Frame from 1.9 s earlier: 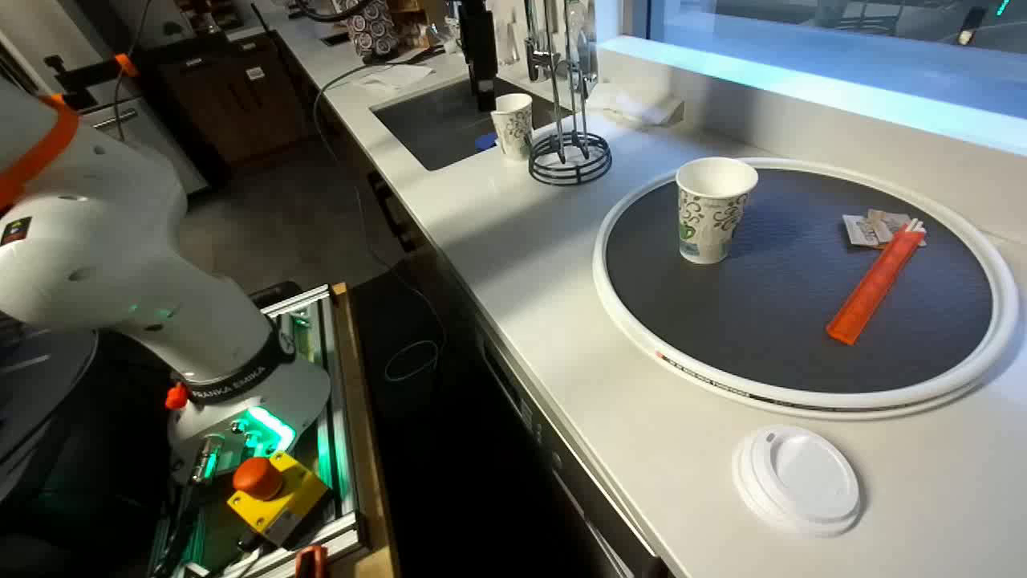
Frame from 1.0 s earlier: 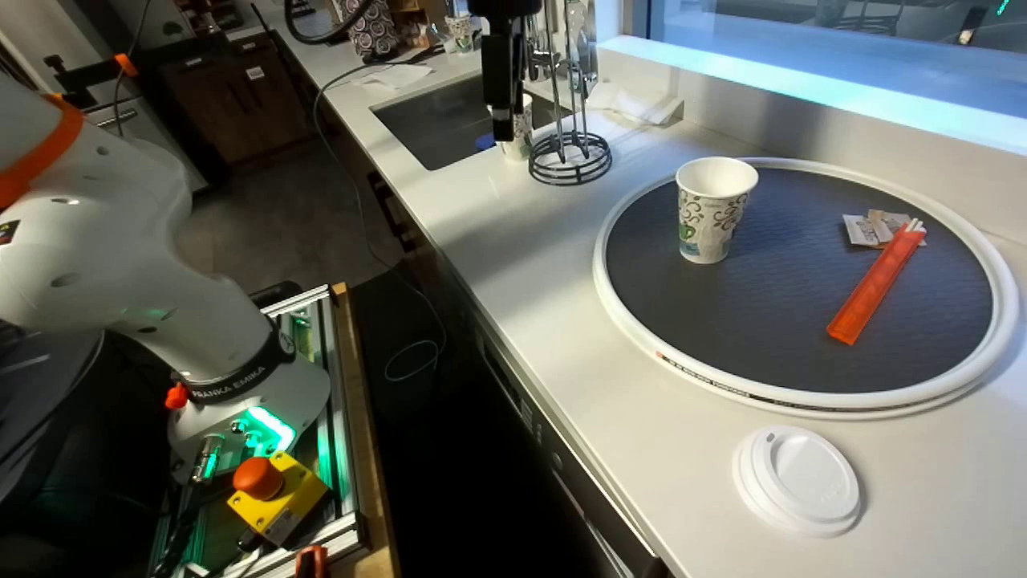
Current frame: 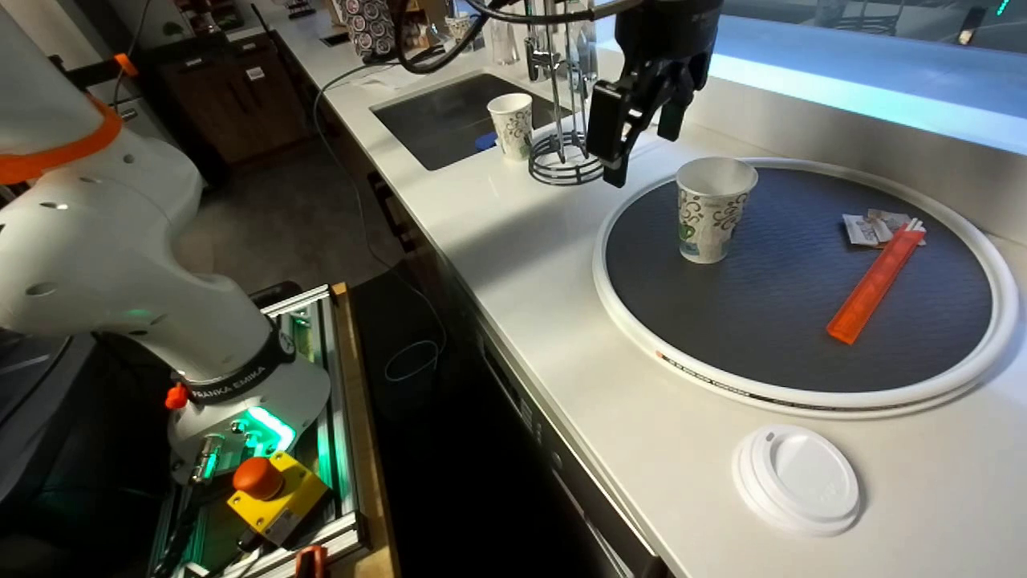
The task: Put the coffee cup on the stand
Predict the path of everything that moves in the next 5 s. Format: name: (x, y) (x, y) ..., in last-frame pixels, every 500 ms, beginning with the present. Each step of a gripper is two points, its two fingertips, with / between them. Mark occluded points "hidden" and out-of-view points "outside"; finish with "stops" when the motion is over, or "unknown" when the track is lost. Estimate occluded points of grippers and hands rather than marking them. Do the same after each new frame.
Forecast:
patterned paper coffee cup: (712, 207) (712, 207) (712, 207) (712, 207) (712, 207) (712, 207) (709, 206) (708, 204) (706, 202) (704, 199) (698, 171)
gripper: (616, 186)/(665, 144) (632, 188)/(689, 146) (699, 219)/(761, 173) (721, 246)/(770, 201) (716, 257)/(760, 216) (709, 268)/(751, 231) (691, 276)/(732, 243) (688, 277)/(729, 246) (689, 267)/(722, 244) (690, 260)/(715, 244) (699, 241)/(723, 224)

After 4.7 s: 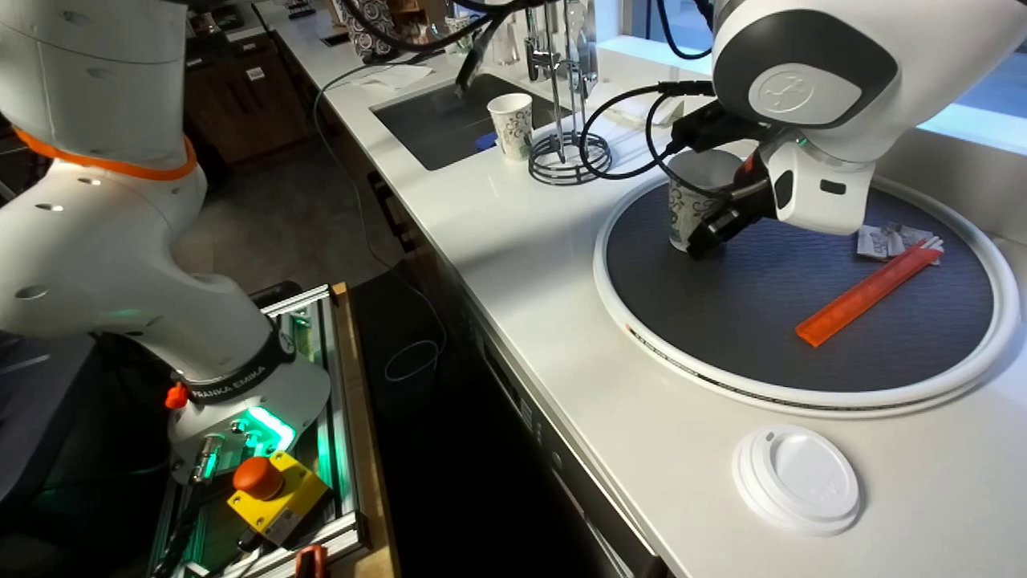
patterned paper coffee cup: (703, 198) (693, 148) (683, 98) (657, 74) (638, 54) (620, 37) (610, 8) (619, 6) (627, 11) (630, 14) (626, 2)
gripper: (692, 258)/(717, 242) (703, 213)/(727, 194) (715, 154)/(734, 129) (697, 120)/(711, 90) (679, 86)/(689, 52) (663, 64)/(670, 29) (652, 3)/outside (659, 5)/outside (675, 31)/outside (675, 31)/outside (671, 1)/outside

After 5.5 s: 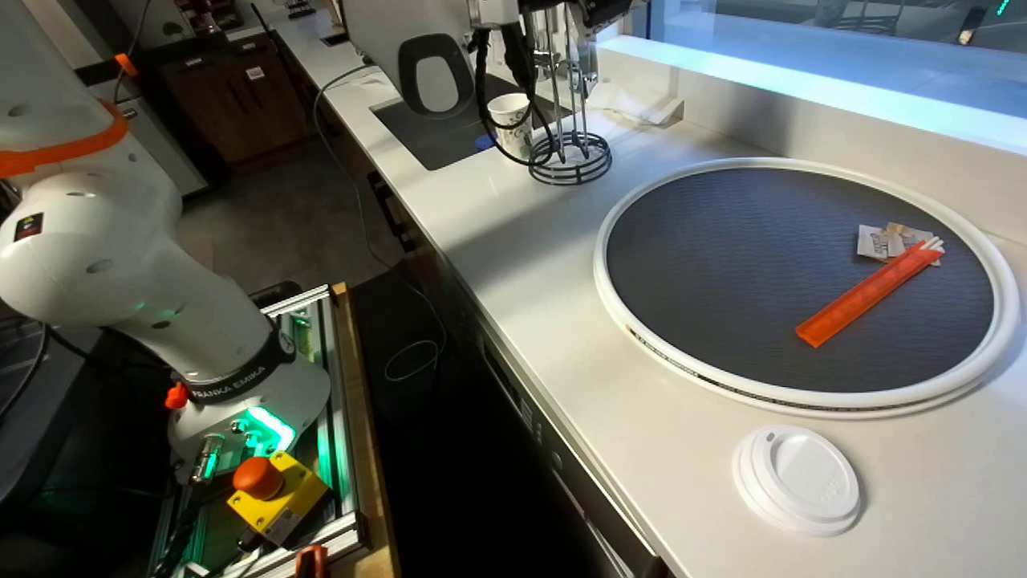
patterned paper coffee cup: hidden (586, 0) (593, 2) (595, 5) (596, 1) (602, 6) (604, 21) (598, 33) (591, 47) stops
gripper: outside outside outside outside outside outside outside outside (612, 5)/outside (601, 4)/outside (596, 12)/(594, 2)

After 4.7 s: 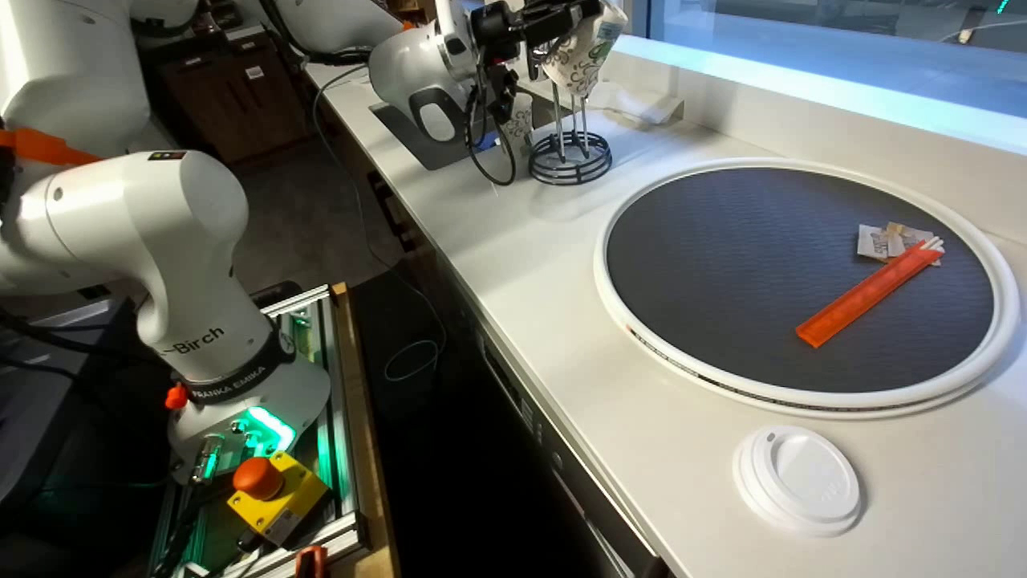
patterned paper coffee cup: (584, 50) (584, 52) (584, 55) (584, 59) (569, 85) (563, 96) stops
gripper: (598, 3)/outside (595, 14)/(594, 5) (595, 12)/(593, 3) (592, 12)/(590, 4) (585, 15)/(583, 1) outside outside outside outside outside (615, 4)/outside

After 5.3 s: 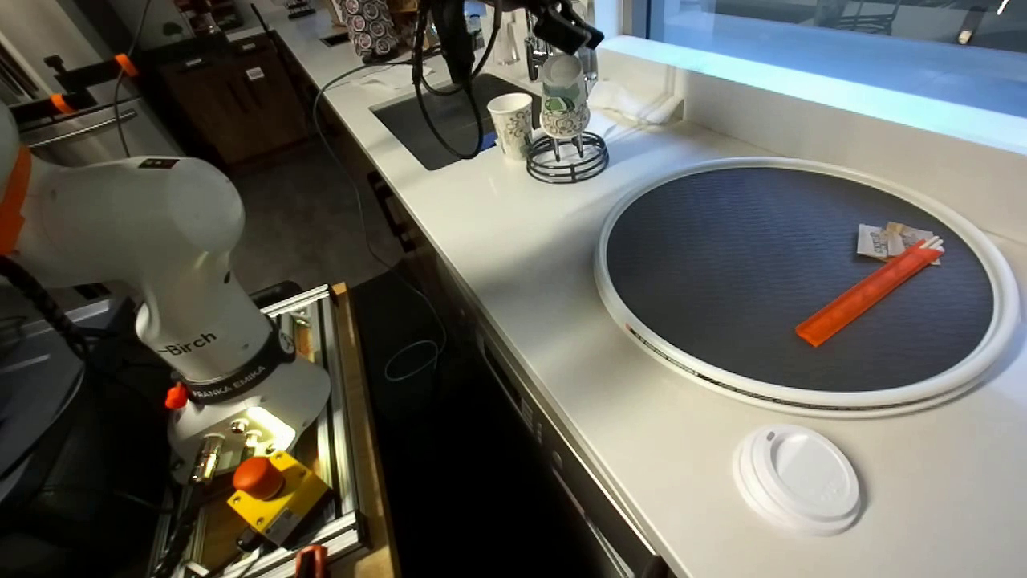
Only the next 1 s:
gripper: (598, 39)/outside (586, 65)/(566, 17) (586, 65)/(565, 17)

